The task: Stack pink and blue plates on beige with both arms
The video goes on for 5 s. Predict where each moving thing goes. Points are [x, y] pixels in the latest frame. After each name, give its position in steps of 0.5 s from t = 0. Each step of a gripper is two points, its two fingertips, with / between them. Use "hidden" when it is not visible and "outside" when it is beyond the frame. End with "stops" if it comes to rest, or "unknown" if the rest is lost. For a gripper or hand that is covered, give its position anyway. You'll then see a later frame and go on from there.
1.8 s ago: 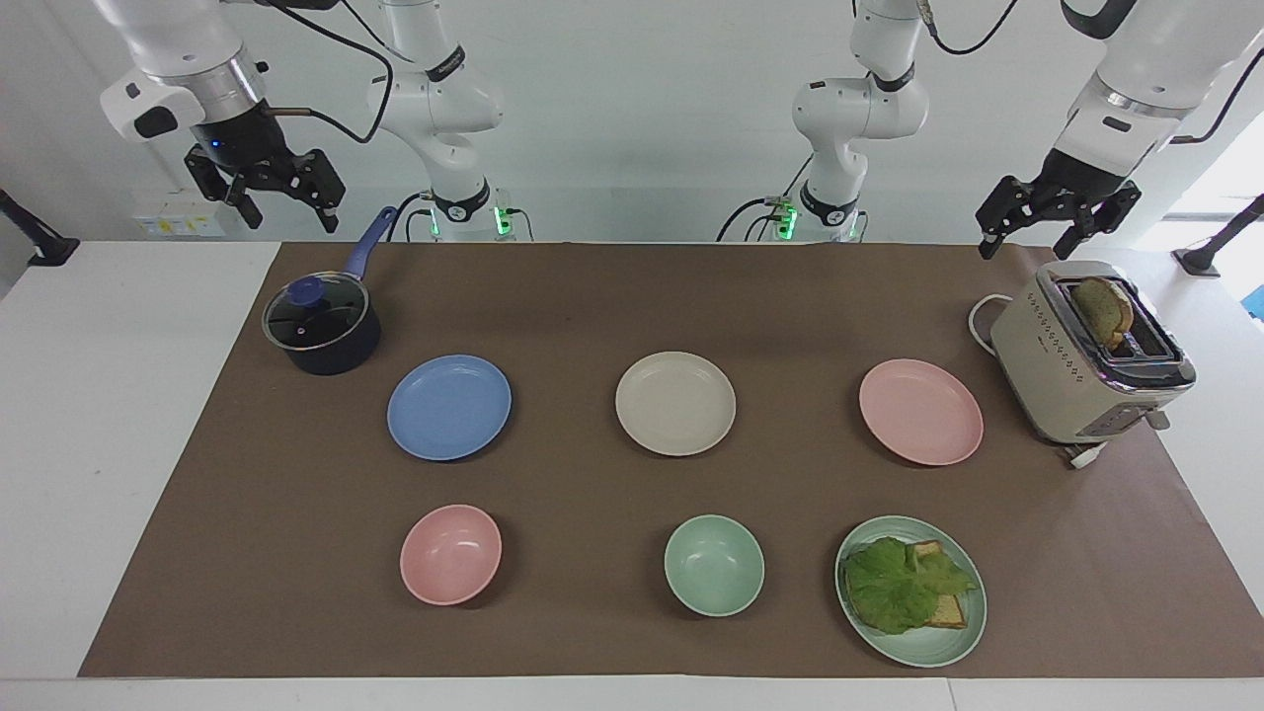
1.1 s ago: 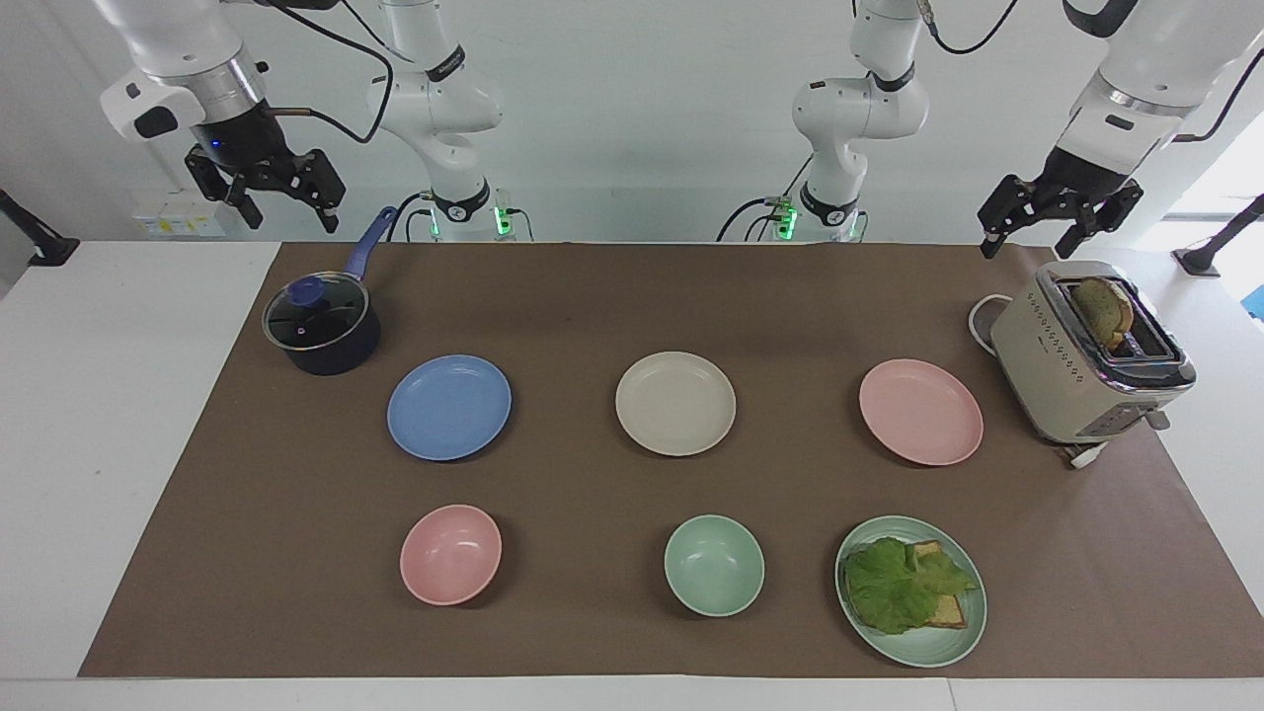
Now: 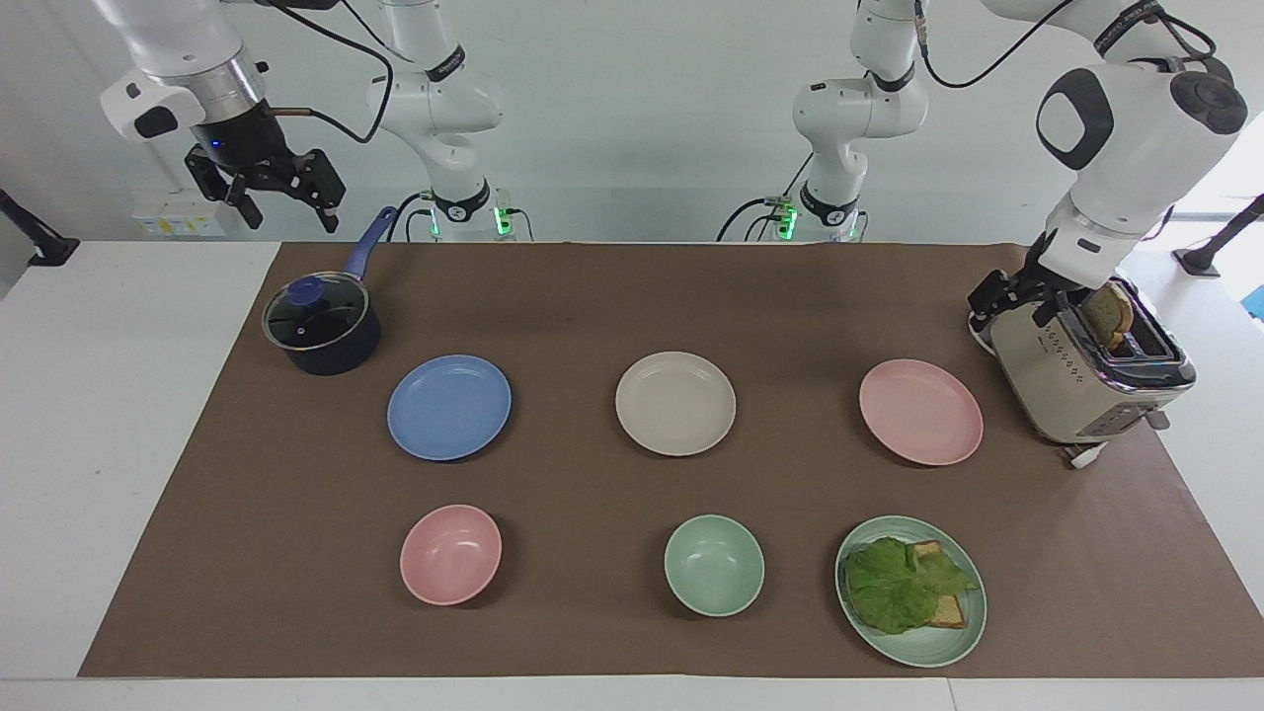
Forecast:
pink plate: [920, 411] [920, 411] [920, 411] [920, 411] [920, 411] [920, 411] [920, 411] [920, 409] [925, 397] [911, 382] [857, 371]
robot's left gripper: [980, 327]/[1038, 321] [966, 382]/[1018, 374] [961, 406]/[1010, 397] [954, 406]/[1002, 396] [948, 403]/[996, 394] [946, 401]/[993, 392] [945, 405]/[989, 397] [962, 404]/[971, 403] [980, 380]/[984, 379] [973, 364]/[976, 364] [917, 360]/[921, 360]

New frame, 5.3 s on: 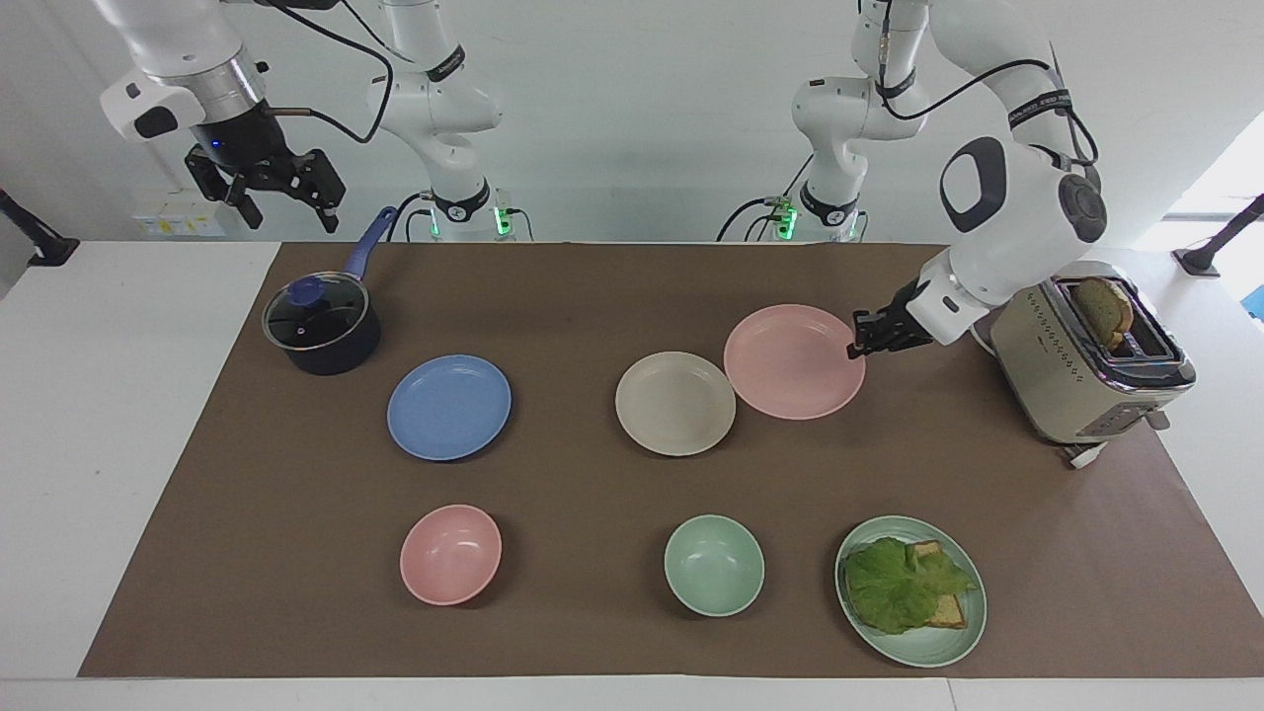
pink plate: [794, 361] [718, 365] [694, 390] [693, 401] [689, 405] [681, 404] stops
robot's left gripper: [854, 355]/[858, 355] [769, 353]/[772, 354] [749, 385]/[752, 385] [749, 394]/[752, 395] [743, 396]/[747, 396] [731, 395]/[754, 397] [745, 396]/[795, 401] [856, 375]/[916, 377] [941, 339]/[1007, 339] [979, 287]/[1049, 288] [981, 278]/[1051, 279]
robot's right gripper: [259, 223]/[330, 227] [259, 223]/[330, 227] [259, 224]/[330, 228] [263, 226]/[333, 230] [263, 230]/[333, 234] [269, 251]/[338, 255] [324, 328]/[388, 329] [346, 376]/[405, 373] [347, 390]/[403, 387] [381, 422]/[433, 418] [373, 416]/[426, 411]

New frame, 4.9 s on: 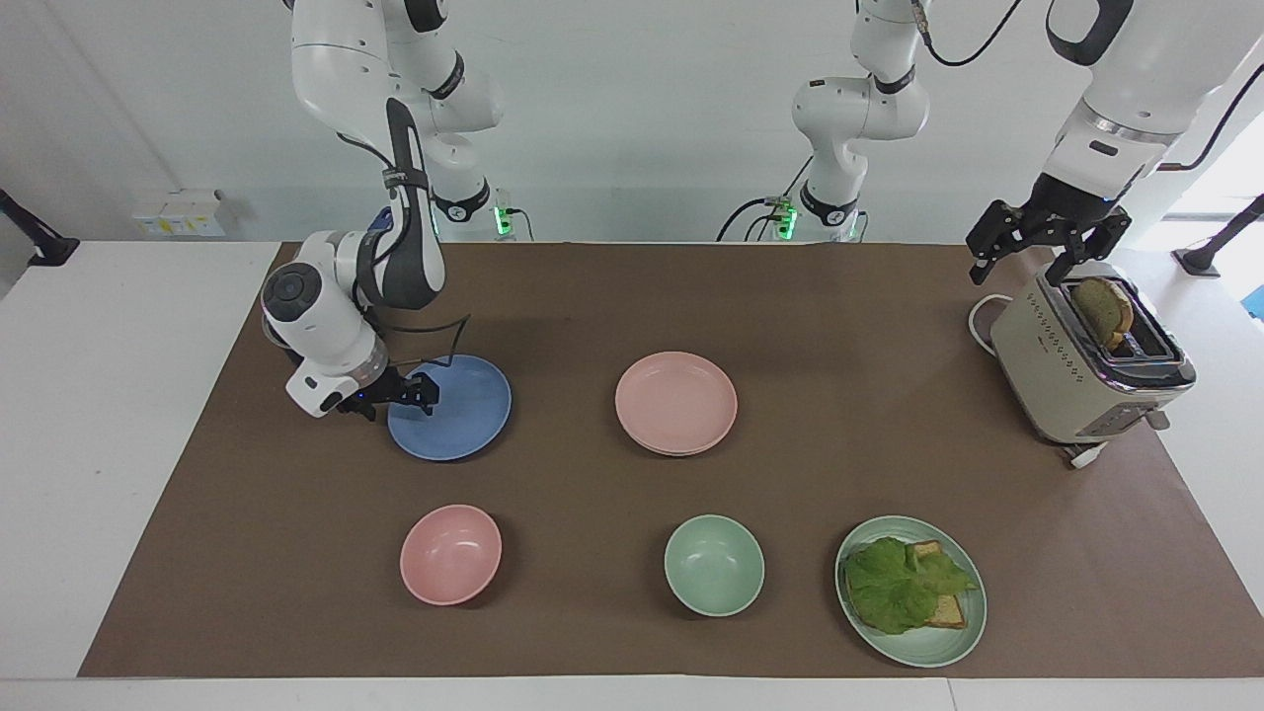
blue plate: [448, 407] [449, 407] [460, 407] [458, 404] [454, 383] [489, 377] [568, 383] [641, 392] [658, 397] [674, 404] [670, 403]
robot's right gripper: [374, 416]/[427, 411] [385, 418]/[417, 414] [401, 415]/[403, 415] [394, 409]/[397, 408] [385, 381]/[388, 380] [409, 381]/[412, 380] [506, 385]/[509, 385] [573, 392]/[575, 392] [601, 395]/[603, 394] stops

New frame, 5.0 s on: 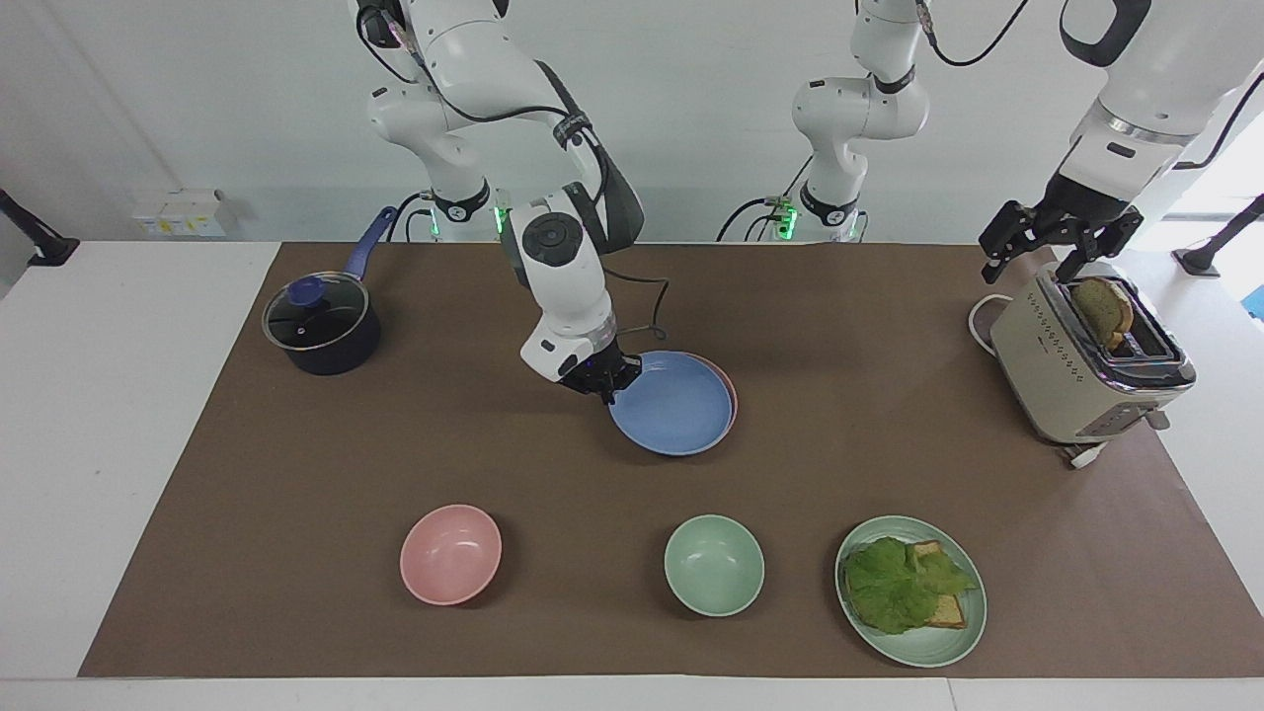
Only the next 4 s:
robot's right gripper: [607, 401]/[610, 401] [611, 398]/[614, 398] [609, 397]/[626, 394] [583, 400]/[637, 394] [499, 394]/[558, 393] [425, 357]/[486, 359] [342, 312]/[405, 317] [276, 267]/[347, 267] [268, 244]/[341, 245]

